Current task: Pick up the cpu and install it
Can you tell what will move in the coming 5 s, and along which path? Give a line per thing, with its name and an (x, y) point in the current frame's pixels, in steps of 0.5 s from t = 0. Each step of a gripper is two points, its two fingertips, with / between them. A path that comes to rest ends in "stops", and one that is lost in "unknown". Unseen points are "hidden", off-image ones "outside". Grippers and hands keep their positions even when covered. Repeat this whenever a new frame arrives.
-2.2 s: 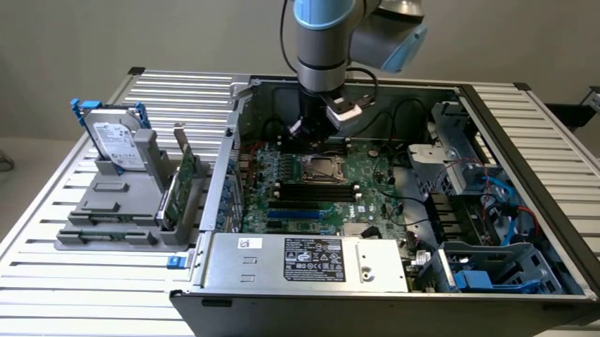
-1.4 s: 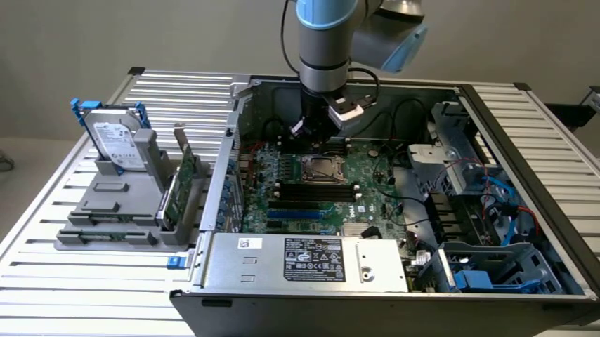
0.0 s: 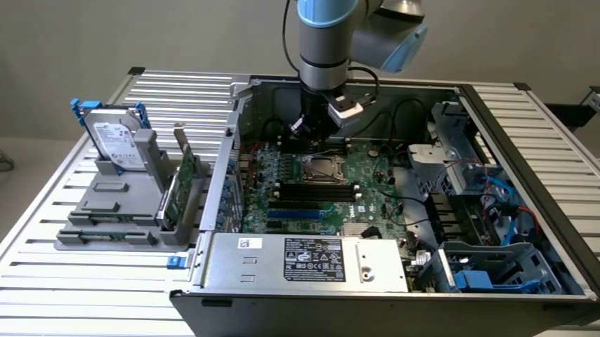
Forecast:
gripper: (319, 148)/(319, 148) (319, 148)/(319, 148) (319, 149)/(319, 149) (319, 149)/(319, 149) (318, 149)/(319, 149) (318, 149)/(319, 149) (318, 148)/(319, 148) (318, 142)/(318, 142) (314, 142)/(314, 142) (310, 142)/(310, 142) (308, 142)/(309, 142)

